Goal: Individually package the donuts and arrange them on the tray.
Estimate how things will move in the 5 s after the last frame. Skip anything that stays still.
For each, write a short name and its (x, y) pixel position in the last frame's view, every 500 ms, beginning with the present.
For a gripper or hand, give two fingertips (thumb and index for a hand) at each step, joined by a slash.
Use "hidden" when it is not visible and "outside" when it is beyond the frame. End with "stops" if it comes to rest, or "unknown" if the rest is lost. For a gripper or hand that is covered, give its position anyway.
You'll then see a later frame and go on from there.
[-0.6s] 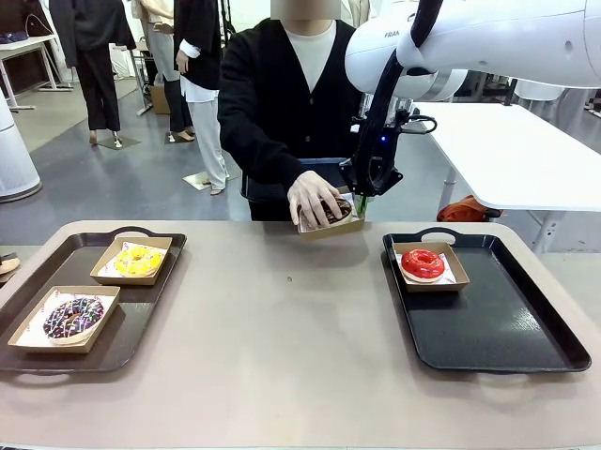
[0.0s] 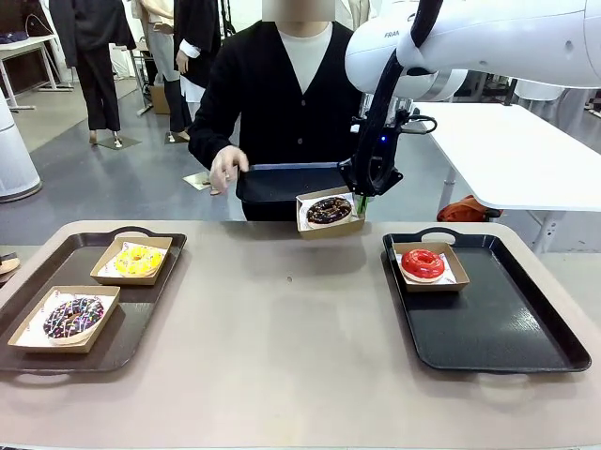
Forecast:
paper box with chocolate donut: (330, 213) (369, 218) (409, 223) (458, 250) (478, 282) (478, 293) (479, 295) (480, 304) (482, 317) (474, 323) (473, 323)
small black serving tray: (302, 183) (298, 183) (293, 183) (310, 180) (349, 169) (393, 156) (425, 147) (455, 145) (485, 148) (502, 155) (508, 166)
hand on the left: (246, 171)/(232, 181) (239, 174)/(227, 183) (231, 178)/(222, 186) (247, 180)/(239, 188) (291, 174)/(290, 184) (349, 166)/(351, 175) (413, 161)/(408, 167) (465, 160)/(460, 167) (510, 162)/(507, 172) outside outside
hand on the right: outside outside (355, 179)/(362, 186) (366, 169)/(377, 178) (390, 151)/(403, 159) (410, 134)/(423, 139) (418, 126)/(432, 130) (433, 125)/(447, 128) (454, 127)/(469, 129) (475, 137)/(485, 135) (485, 147)/(492, 145)
robot's right gripper: (359, 212)/(359, 212) (360, 212)/(359, 212) (421, 209)/(420, 209) (499, 253)/(499, 253) (516, 285)/(515, 285) (510, 293)/(509, 293) (511, 292)/(510, 292) (519, 308)/(518, 308) (515, 316)/(512, 316) (517, 322)/(497, 321) (540, 305)/(498, 302)

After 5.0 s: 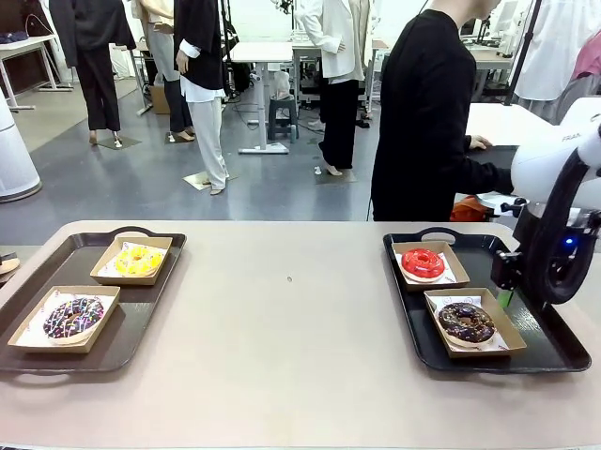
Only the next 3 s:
robot's right gripper: (540, 305)/(498, 302) (559, 296)/(517, 292) (592, 271)/(586, 246) outside outside stops

